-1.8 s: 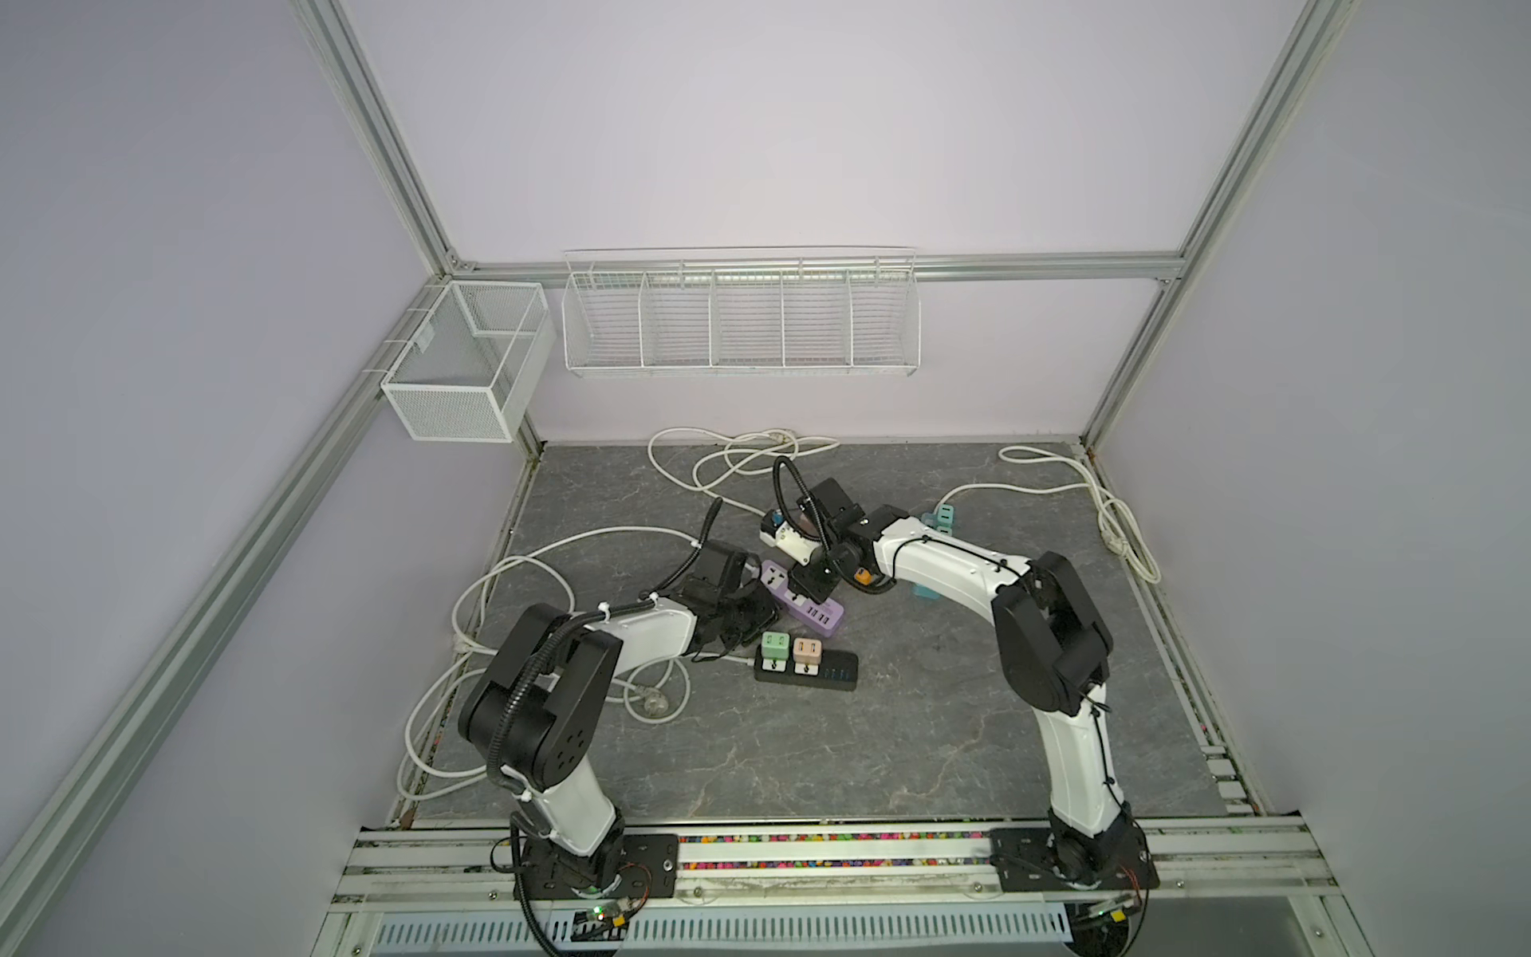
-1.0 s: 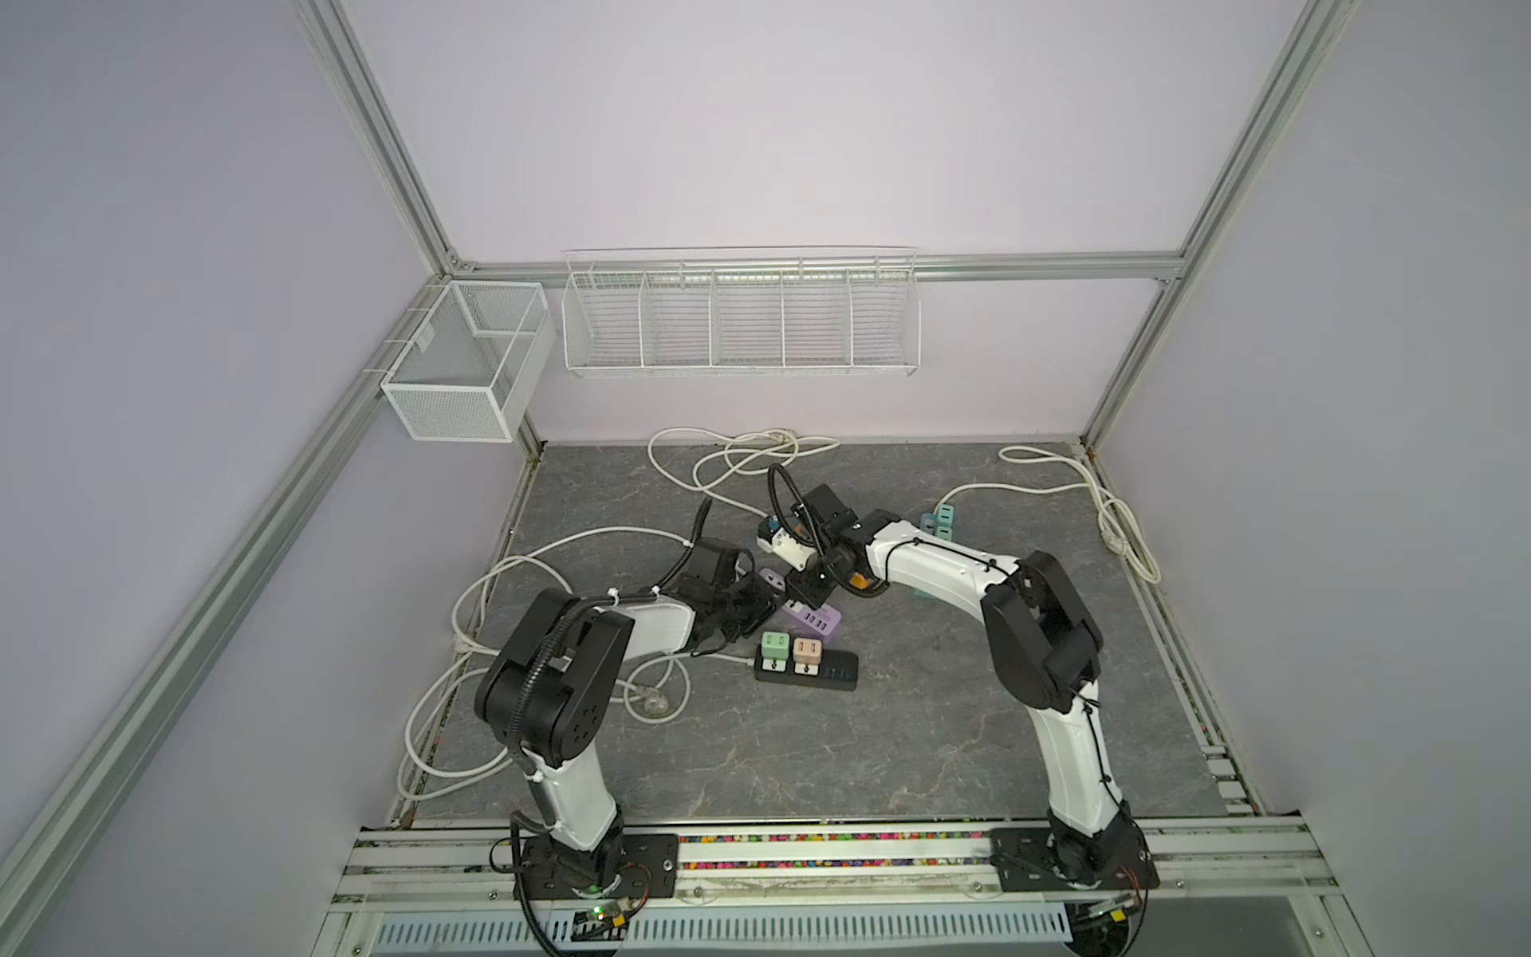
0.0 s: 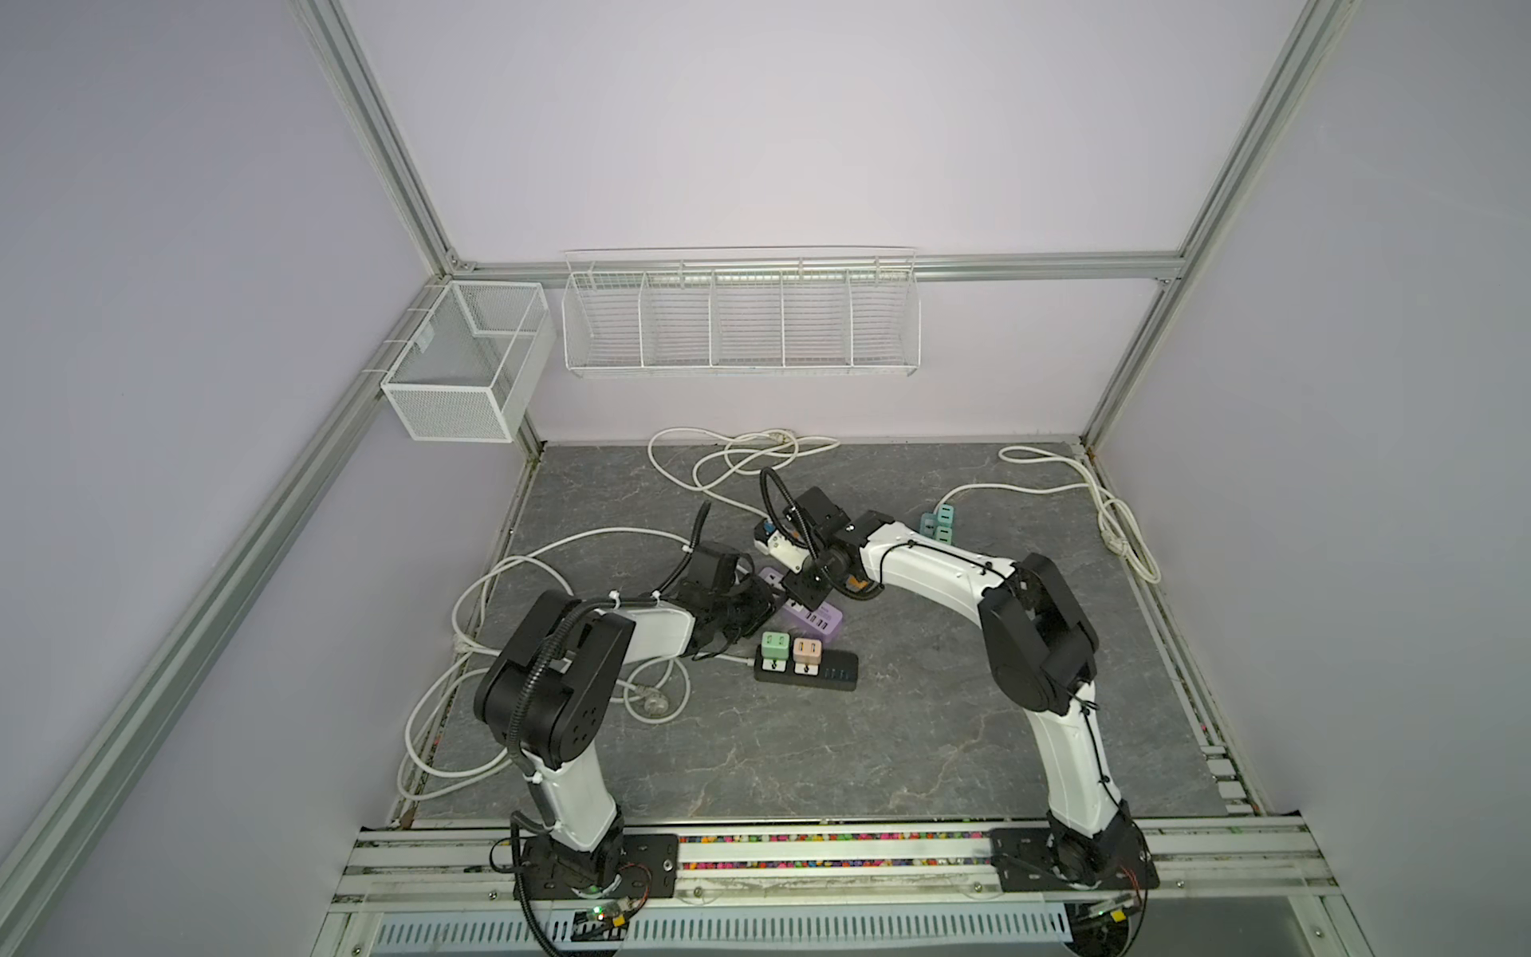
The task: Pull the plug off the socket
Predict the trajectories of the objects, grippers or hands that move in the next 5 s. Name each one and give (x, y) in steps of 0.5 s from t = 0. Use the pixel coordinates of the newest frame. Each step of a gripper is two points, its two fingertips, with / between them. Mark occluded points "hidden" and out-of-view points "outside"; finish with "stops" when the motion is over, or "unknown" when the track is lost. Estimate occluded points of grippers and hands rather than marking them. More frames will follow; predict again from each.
left gripper: (773, 589)/(782, 605) (769, 587)/(780, 605) (758, 567)/(766, 586) (723, 578)/(729, 597) (708, 599)/(710, 618) (706, 603)/(708, 622) (706, 605)/(708, 624) (707, 605)/(710, 624) (708, 605)/(713, 624) (713, 624)/(718, 644) (722, 656)/(727, 675)
right gripper: (789, 596)/(811, 608) (795, 574)/(819, 588) (806, 560)/(828, 574) (770, 571)/(788, 585) (734, 590)/(749, 606) (721, 603)/(736, 620) (718, 605)/(734, 624) (735, 584)/(752, 607) (756, 557)/(775, 586) (797, 586)/(818, 612) (787, 644)/(818, 665)

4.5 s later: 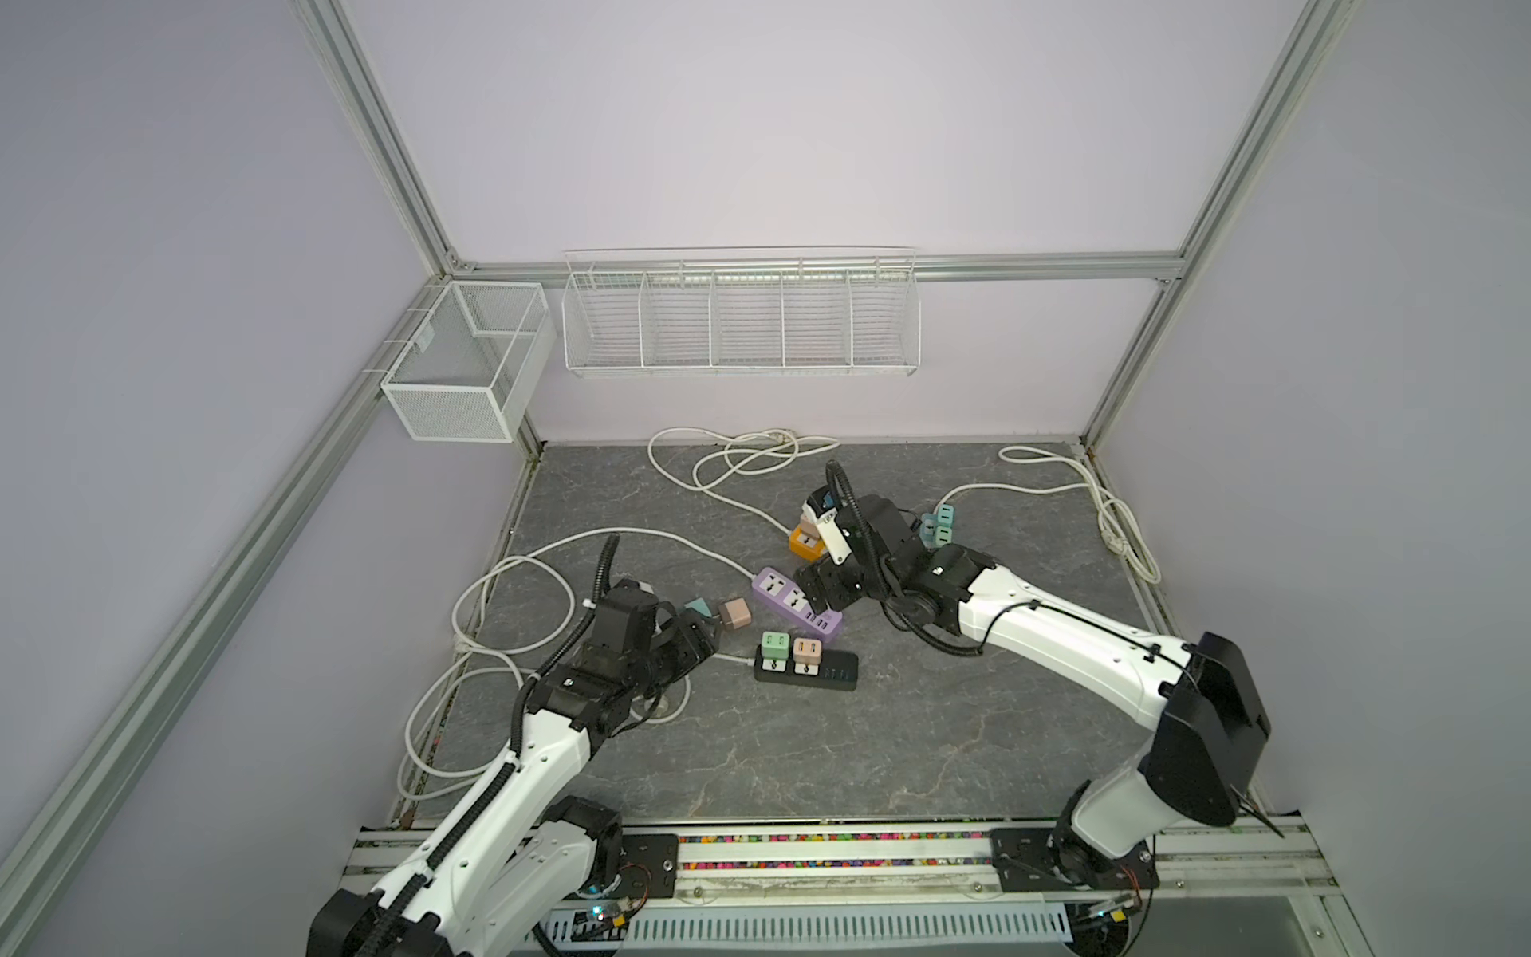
left gripper: (713, 624)/(718, 644) (722, 656)/(727, 675) (734, 653)/(739, 672) (737, 653)/(742, 672) (737, 653)/(742, 672) (740, 656)/(744, 674) (747, 663)/(747, 682) stops
right gripper: (797, 586)/(818, 612) (787, 644)/(818, 665) (780, 651)/(809, 668) (770, 651)/(798, 666) (763, 651)/(789, 663) stops

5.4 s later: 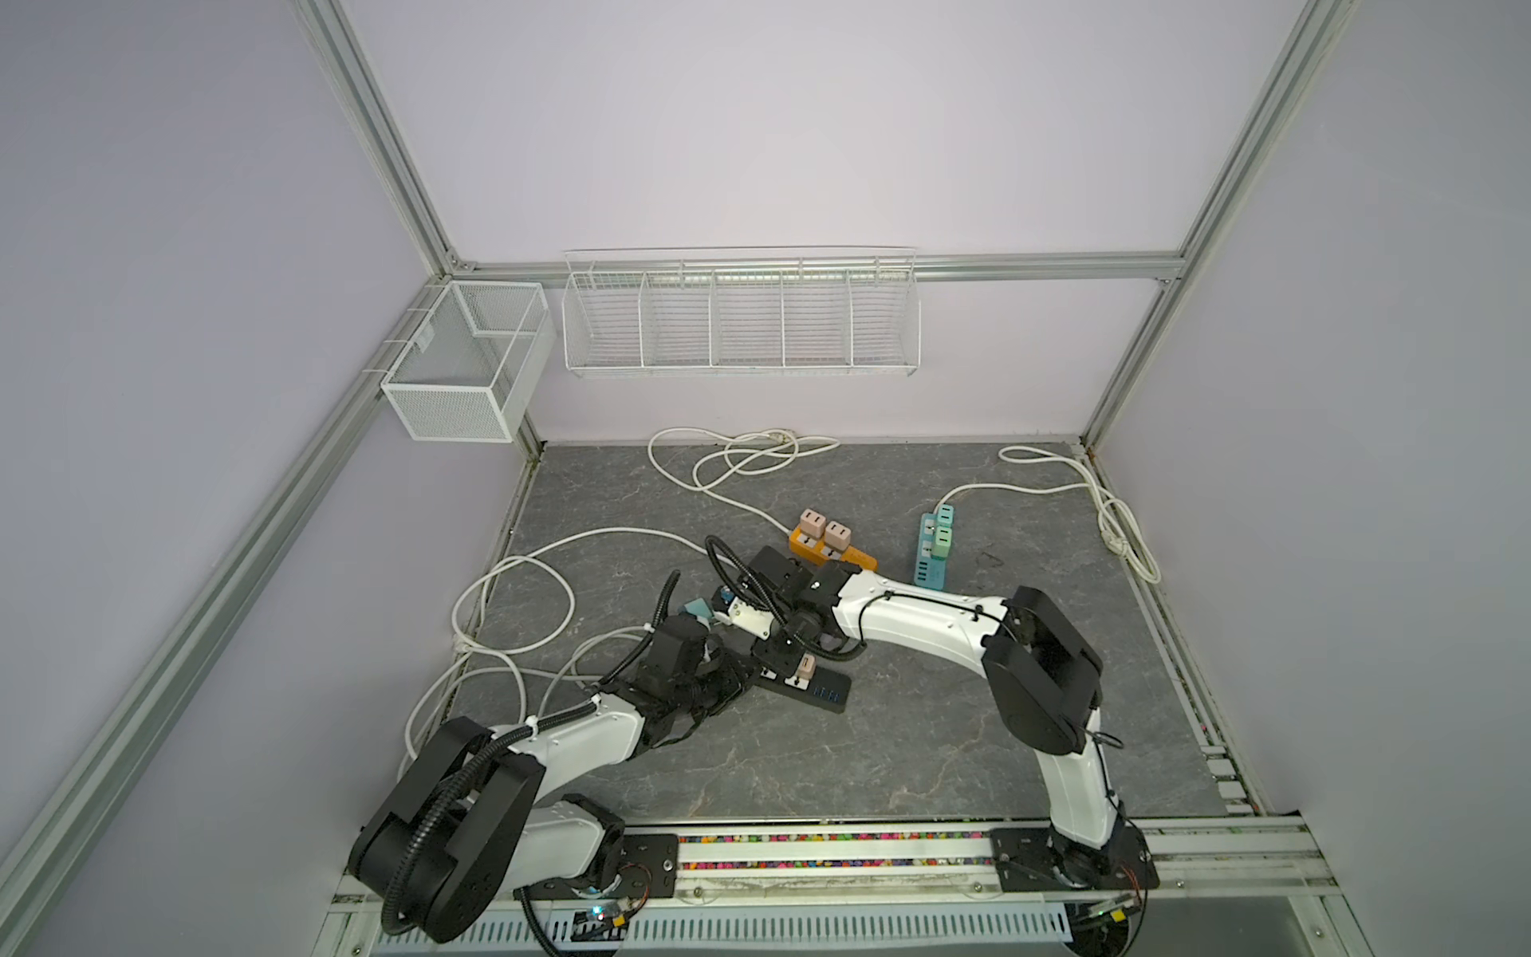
left gripper: (754, 665)/(751, 684) (754, 663)/(751, 684) (754, 663)/(751, 682) (745, 663)/(744, 684) (729, 653)/(729, 675) (720, 646)/(720, 668) stops
right gripper: (758, 656)/(785, 670) (758, 653)/(785, 668) (758, 644)/(785, 658) (769, 615)/(794, 629) (766, 601)/(789, 615) (757, 603)/(778, 617) (748, 610)/(768, 624) (741, 616)/(760, 631) (737, 621)/(756, 636) (737, 618)/(758, 634) (743, 605)/(767, 626)

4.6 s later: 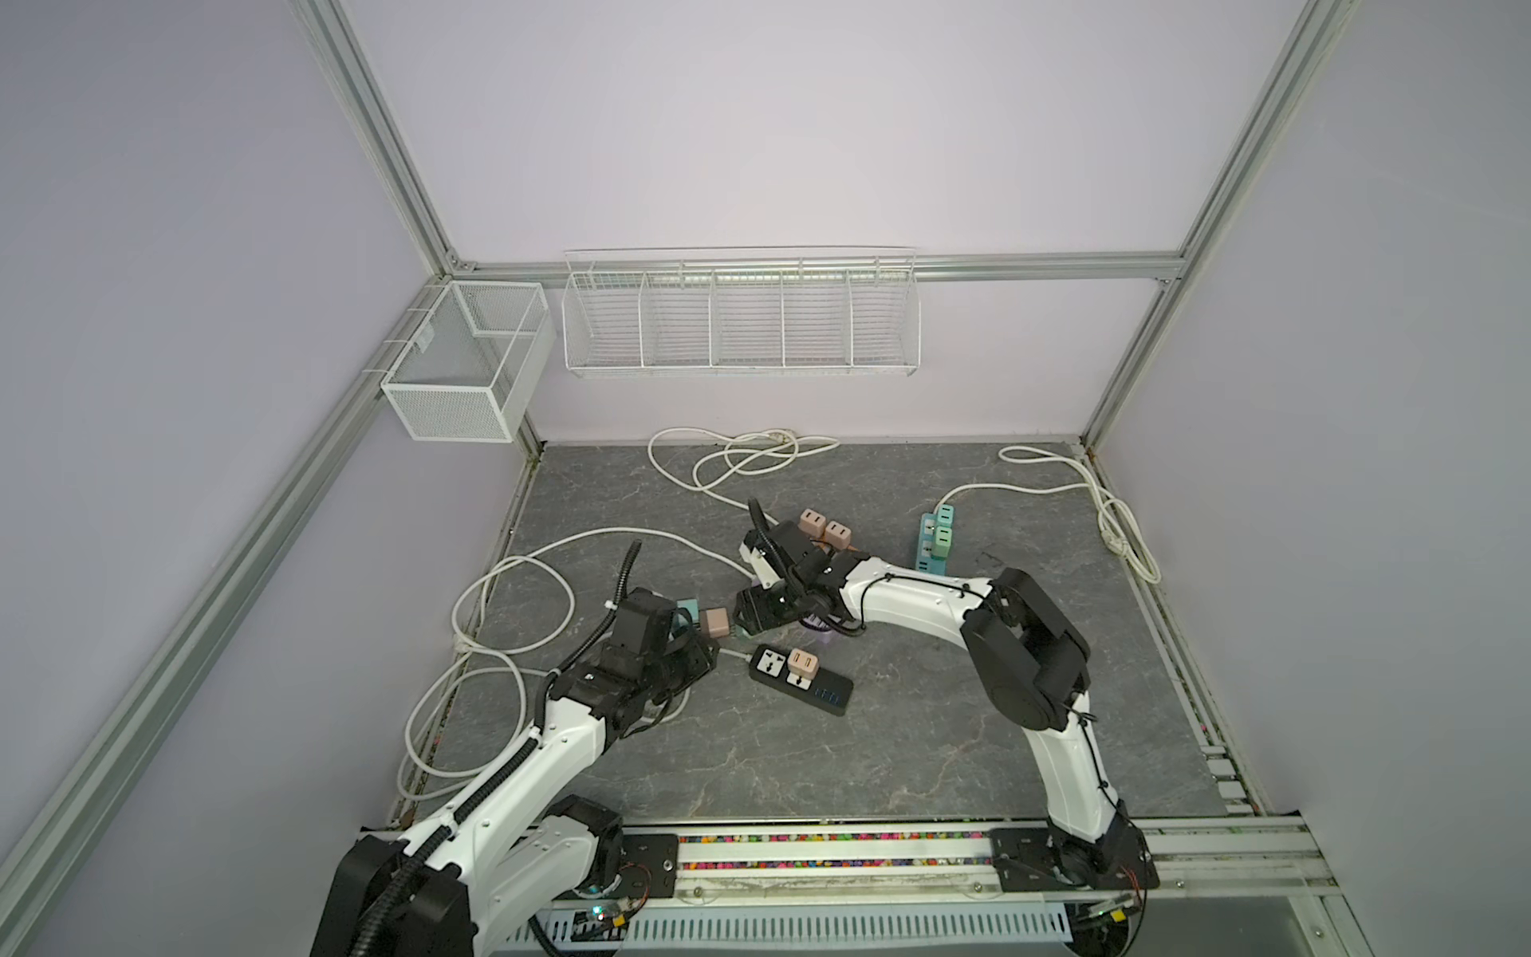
left gripper: (713, 641)/(715, 663) (715, 646)/(718, 665) (729, 657)/(730, 678) (742, 663)/(745, 684) (754, 663)/(758, 684) (758, 664)/(762, 684) stops
right gripper: (737, 617)/(758, 634) (744, 603)/(768, 624) (778, 623)/(803, 646) (793, 650)/(821, 670) (794, 670)/(825, 687) (791, 670)/(821, 687) stops

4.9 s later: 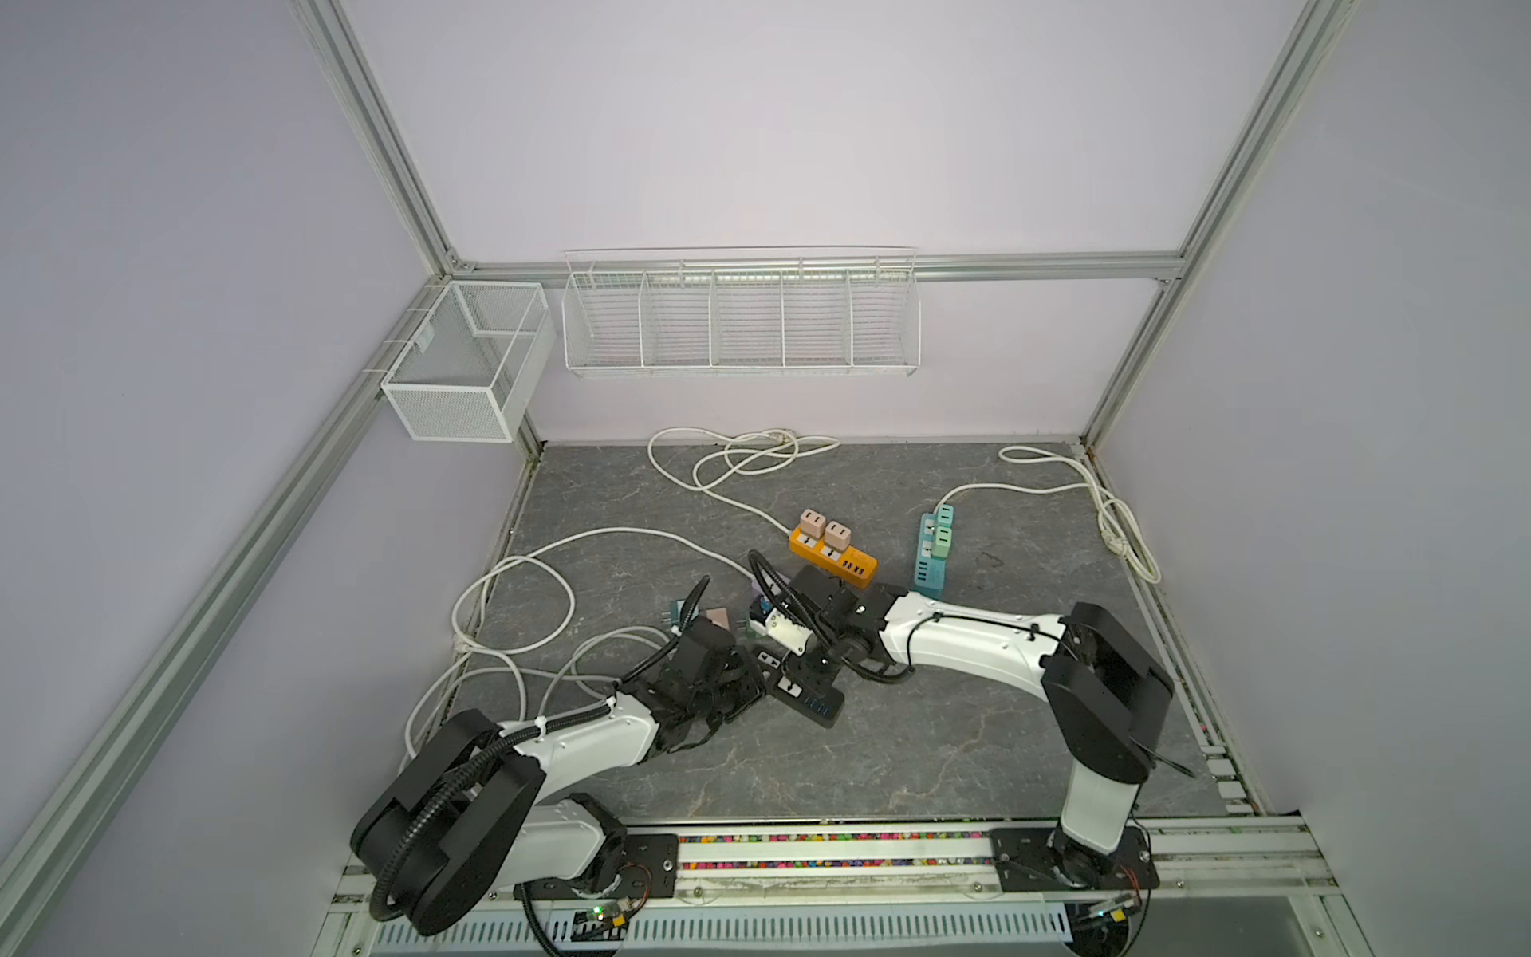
right gripper: (787, 668)/(811, 682) (787, 668)/(811, 682) (787, 668)/(811, 682) (787, 668)/(811, 682) (787, 668)/(811, 682) (787, 667)/(811, 681) (787, 666)/(811, 680) (794, 657)/(818, 672) (815, 652)/(836, 670) stops

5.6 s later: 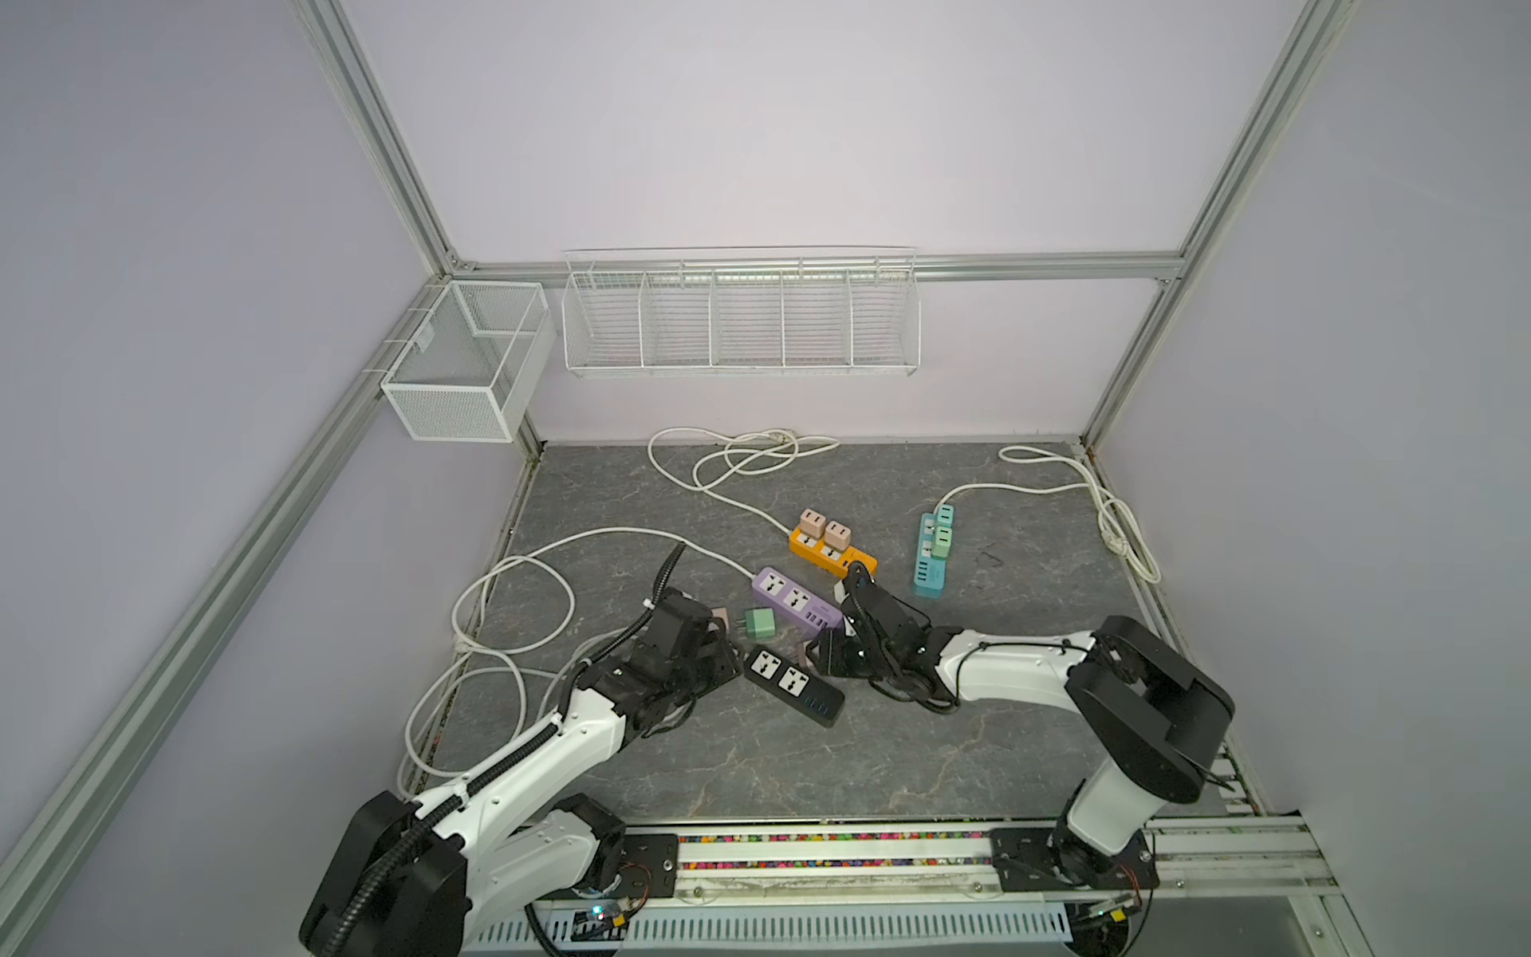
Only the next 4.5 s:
orange power strip: (832, 555) (832, 555) (832, 555) (832, 555) (832, 555) (844, 567) (867, 599) (888, 630) stops
left gripper: (737, 651)/(737, 672) (745, 626)/(745, 647) (753, 601)/(753, 622) (758, 582)/(760, 605) (762, 568)/(767, 595) (763, 561)/(770, 593) (781, 562)/(787, 595) (802, 566)/(806, 597) (817, 574)/(820, 602) (832, 584)/(835, 610)
right gripper: (811, 648)/(820, 670) (821, 622)/(835, 644) (831, 597)/(850, 618) (835, 577)/(856, 597) (835, 570)/(858, 586) (846, 583)/(870, 591) (867, 620)/(892, 624) (885, 654)/(912, 656) (882, 650)/(913, 656) (880, 629)/(909, 646)

